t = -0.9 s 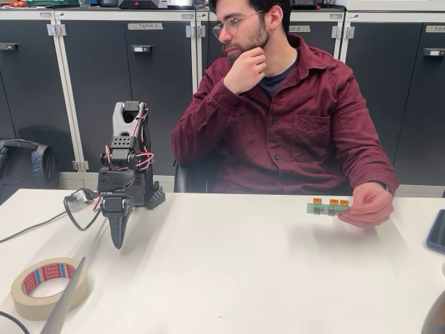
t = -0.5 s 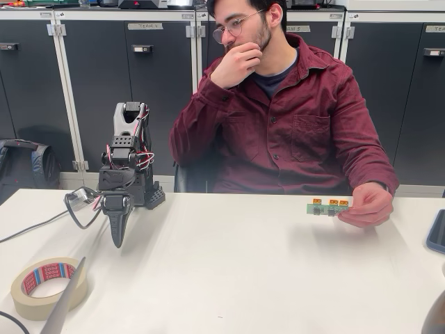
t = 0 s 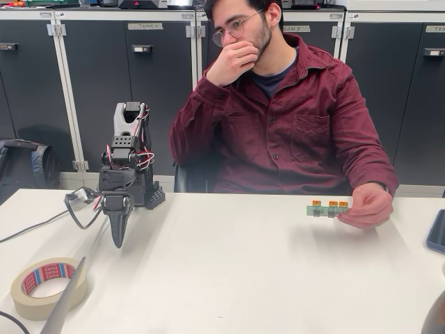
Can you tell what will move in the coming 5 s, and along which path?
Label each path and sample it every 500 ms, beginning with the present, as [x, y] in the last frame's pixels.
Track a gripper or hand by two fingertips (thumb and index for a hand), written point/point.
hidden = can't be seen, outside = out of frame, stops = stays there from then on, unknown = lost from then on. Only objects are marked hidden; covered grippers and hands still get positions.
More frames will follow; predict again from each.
green circuit board with orange connectors: [328, 210] [328, 210] [327, 210] [329, 208] [331, 199] [323, 200] [314, 207] [316, 210] [318, 213] stops
robot gripper: [119, 248]/[118, 246] [119, 249]/[118, 247] [120, 247]/[119, 245] [149, 227]/[148, 225] [198, 221]/[200, 218] [233, 216]/[236, 214] [250, 213]/[253, 210] [259, 216]/[262, 213] [268, 219]/[271, 215] [274, 230]/[277, 227] [291, 237]/[293, 233]
hand on the left: [230, 47]/[253, 44] [232, 46]/[260, 40] [237, 51]/[265, 47] [241, 51]/[262, 49] [265, 105]/[278, 114] outside outside outside outside outside outside
hand on the right: [348, 209]/[342, 214] [348, 209]/[342, 214] [348, 210]/[341, 214] [349, 208]/[343, 213] [353, 202]/[346, 207] [346, 202]/[339, 208] [338, 207]/[330, 213] [340, 209]/[332, 216] [342, 212]/[334, 219] stops

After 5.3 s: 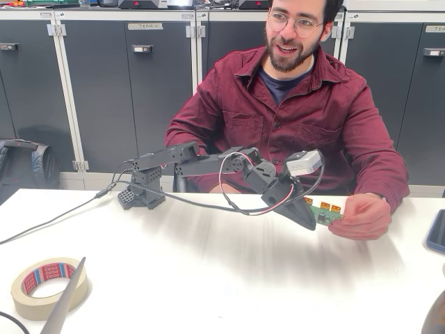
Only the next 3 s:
green circuit board with orange connectors: [321, 213] [324, 204] [327, 200] [329, 198] [333, 200] [331, 217] [328, 221]
robot gripper: [313, 230]/[314, 226] [317, 218]/[319, 214] [311, 221]/[315, 214] [309, 221]/[315, 212] [300, 205]/[302, 200] [233, 175]/[236, 172] [173, 191]/[176, 189]
hand on the right: [343, 215]/[335, 222] [346, 207]/[333, 211] [348, 205]/[334, 208] [350, 205]/[337, 207] [354, 206]/[344, 211] [355, 216]/[347, 223] [352, 217]/[344, 224]

